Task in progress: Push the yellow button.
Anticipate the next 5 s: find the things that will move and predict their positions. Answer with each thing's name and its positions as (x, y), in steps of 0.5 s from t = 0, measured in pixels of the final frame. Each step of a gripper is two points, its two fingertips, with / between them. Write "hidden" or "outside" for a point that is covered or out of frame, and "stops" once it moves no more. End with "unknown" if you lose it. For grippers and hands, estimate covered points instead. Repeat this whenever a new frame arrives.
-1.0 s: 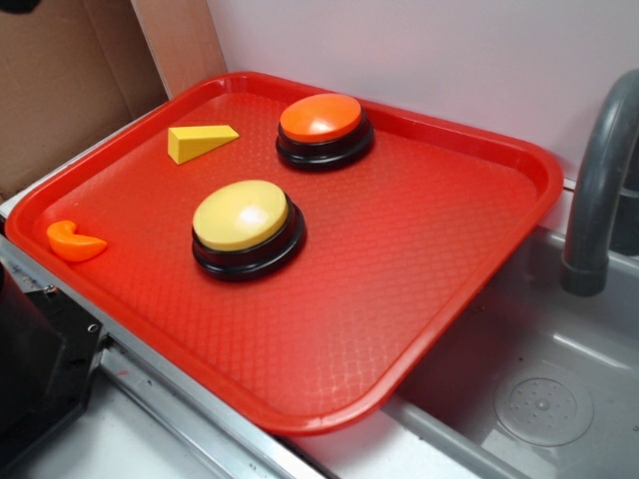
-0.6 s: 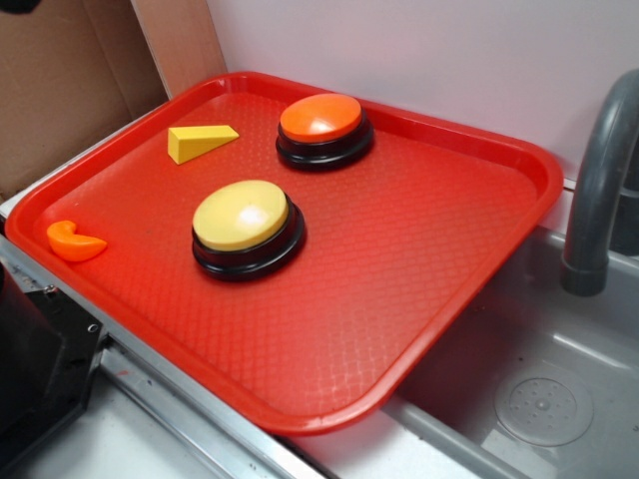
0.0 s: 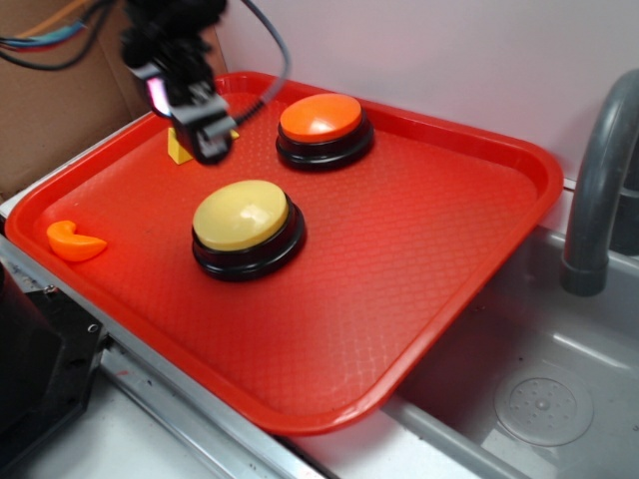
robot's right gripper: (183, 125)/(218, 162) (235, 180)/(263, 225) (222, 183)/(252, 226) (209, 144)/(241, 187) (244, 183)/(273, 225) (237, 186)/(265, 228) (208, 131)/(236, 173) (200, 131)/(226, 173) (190, 118)/(213, 161) (183, 112)/(203, 154) (169, 92)/(190, 134)

